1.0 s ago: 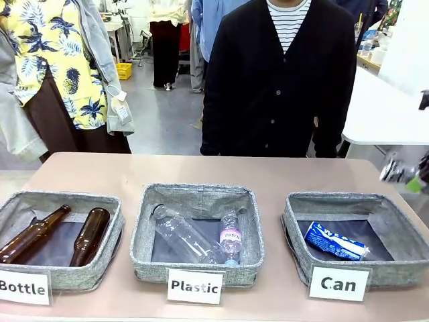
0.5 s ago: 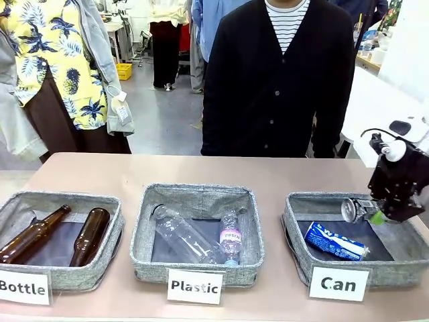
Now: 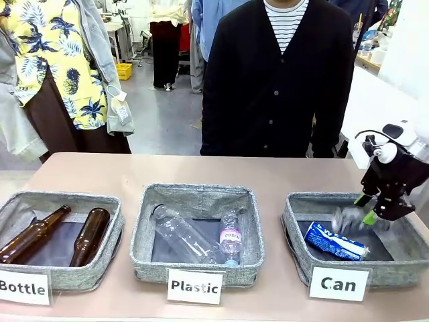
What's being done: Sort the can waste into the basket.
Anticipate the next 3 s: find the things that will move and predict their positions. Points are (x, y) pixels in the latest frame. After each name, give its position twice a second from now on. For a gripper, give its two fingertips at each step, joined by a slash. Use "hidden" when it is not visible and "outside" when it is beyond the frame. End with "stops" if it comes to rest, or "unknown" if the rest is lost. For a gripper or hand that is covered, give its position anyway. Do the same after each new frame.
crushed black Pepsi can: (359, 219) (356, 225) (353, 230) stops
robot's right gripper: (358, 201)/(369, 225) (358, 199)/(370, 226) (362, 191)/(364, 211) (374, 158)/(371, 147) (348, 138)/(350, 111) (351, 141)/(352, 114) (351, 141)/(353, 114)

